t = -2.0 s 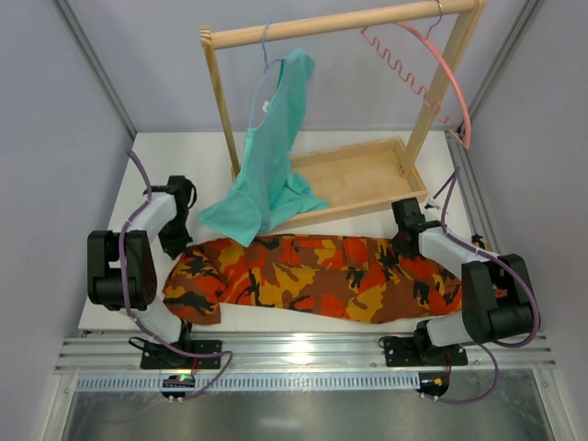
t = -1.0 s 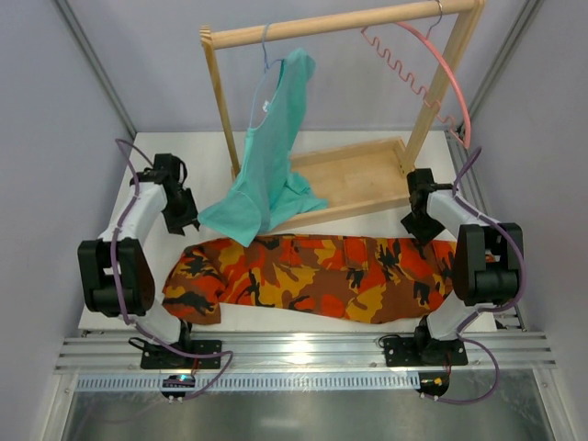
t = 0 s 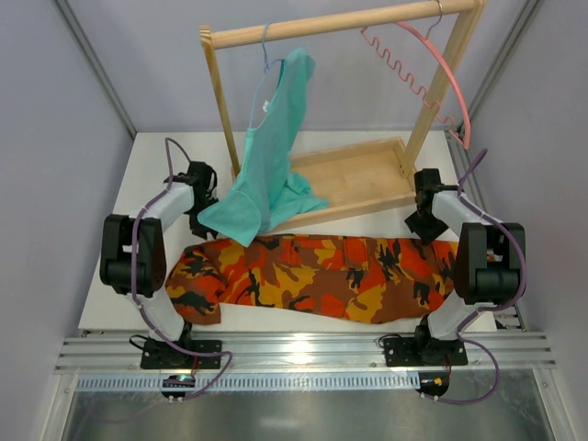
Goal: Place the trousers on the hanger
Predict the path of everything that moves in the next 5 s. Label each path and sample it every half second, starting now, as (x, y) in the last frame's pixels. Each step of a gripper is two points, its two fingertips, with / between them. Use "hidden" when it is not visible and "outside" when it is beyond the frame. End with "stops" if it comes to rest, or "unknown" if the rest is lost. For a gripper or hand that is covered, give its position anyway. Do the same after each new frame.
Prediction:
robot's right gripper: (415, 233)/(425, 243) (416, 233)/(426, 244) (416, 234)/(426, 244) (415, 234)/(425, 244) (417, 232)/(427, 241) (430, 242)/(431, 243) (447, 246)/(447, 246) (450, 242)/(450, 242) (452, 238)/(452, 238) (454, 230)/(458, 235) (441, 242)/(454, 254)

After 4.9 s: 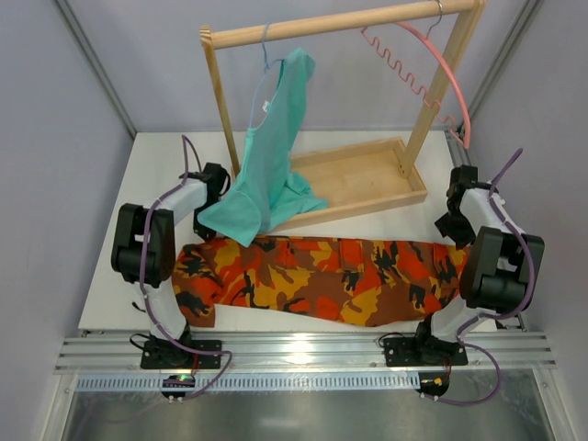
robot's left gripper: (208, 241)/(208, 241) (208, 242)/(208, 242) (205, 243)/(206, 243) (202, 245)/(202, 245) (189, 243)/(199, 242) (136, 237)/(159, 222) (130, 259)/(143, 232) (152, 285)/(158, 256) (175, 291)/(172, 264) (163, 279)/(161, 257) (164, 286)/(163, 264)
robot's right gripper: (446, 238)/(458, 249) (439, 251)/(444, 256) (445, 254)/(445, 254) (451, 255)/(451, 255) (443, 242)/(450, 248) (428, 218)/(442, 231) (418, 219)/(434, 232) (413, 220)/(429, 233) stops

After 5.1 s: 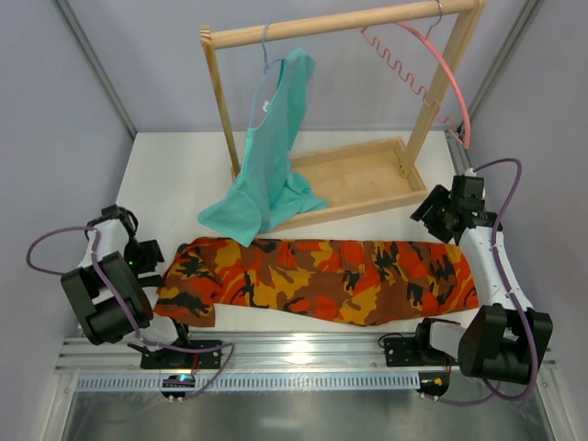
robot's left gripper: (164, 285)/(162, 263) (170, 282)/(170, 282) (130, 240)/(130, 240) (142, 240)/(142, 240) (165, 257)/(165, 257) (148, 259)/(162, 234) (123, 292)/(133, 267) (129, 295)/(137, 268) (131, 281)/(131, 281) (166, 260)/(166, 260) (197, 273)/(204, 269)
robot's right gripper: (412, 217)/(429, 230) (399, 217)/(417, 228) (355, 248)/(371, 251) (348, 249)/(364, 251) (348, 248)/(364, 251) (348, 245)/(364, 246) (345, 246)/(361, 246) (346, 245)/(362, 246) (348, 245)/(364, 245) (347, 244)/(363, 245) (351, 237)/(367, 240)

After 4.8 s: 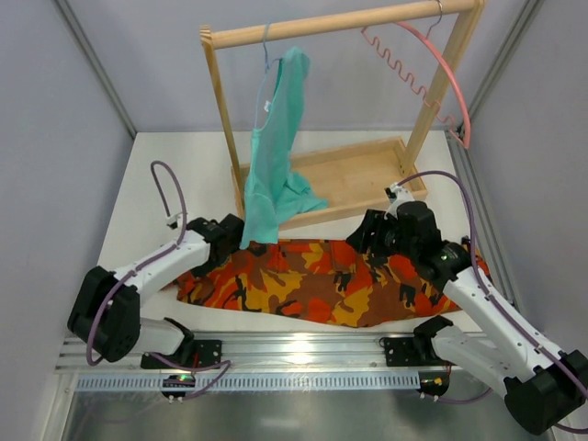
robot's left gripper: (191, 270)/(192, 269) (199, 272)/(216, 261) (149, 261)/(166, 242) (157, 269)/(175, 244) (176, 250)/(177, 249) (219, 260)/(220, 260) (210, 252)/(229, 243) (161, 228)/(178, 211) (158, 256)/(168, 237) stops
robot's right gripper: (347, 240)/(364, 241) (357, 243)/(372, 250) (354, 242)/(368, 249) (352, 241)/(366, 247) (354, 239)/(368, 244) (356, 236)/(371, 241) (348, 241)/(362, 244) (293, 267)/(309, 262) (205, 268)/(221, 254) (214, 250)/(231, 238) (215, 262)/(228, 254)

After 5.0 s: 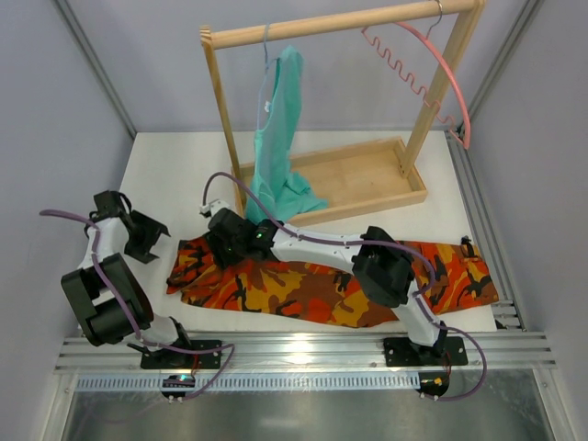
orange camouflage trousers: (333, 279) (340, 279) (346, 279) (352, 279) (355, 280) (357, 280) stops
robot's left gripper: (158, 255)/(168, 236) (162, 256)/(172, 237) (172, 252)/(184, 235) (181, 251)/(196, 236) (184, 253)/(202, 238) (192, 254)/(209, 239) (219, 261)/(235, 248) (232, 258)/(238, 252) (236, 255)/(236, 255) stops
robot's right gripper: (217, 262)/(229, 255) (258, 267)/(258, 267) (278, 265)/(278, 265) (315, 280)/(315, 280) (331, 289)/(331, 289) (337, 286)/(345, 287) (268, 301)/(276, 293) (232, 303)/(238, 288) (233, 294)/(235, 289) (234, 298)/(234, 298) (233, 301)/(233, 301)

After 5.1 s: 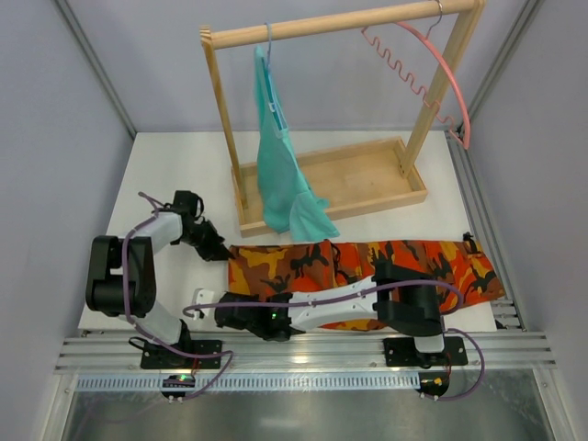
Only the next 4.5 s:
robot's left gripper: (233, 258)/(233, 257) (213, 237)/(224, 232) (224, 262)/(244, 256) (218, 271)/(239, 263) (221, 264)/(222, 263) (214, 265)/(226, 257) (216, 264)/(228, 256) (218, 264)/(230, 256) (216, 260)/(229, 251) (212, 258)/(230, 248)
robot's right gripper: (235, 304)/(235, 303) (263, 304)/(271, 295) (329, 272)/(349, 272) (323, 278)/(344, 277) (317, 276)/(320, 276) (325, 270)/(331, 271) (319, 270)/(328, 270) (299, 278)/(306, 278) (313, 280)/(325, 280) (317, 269)/(336, 269)

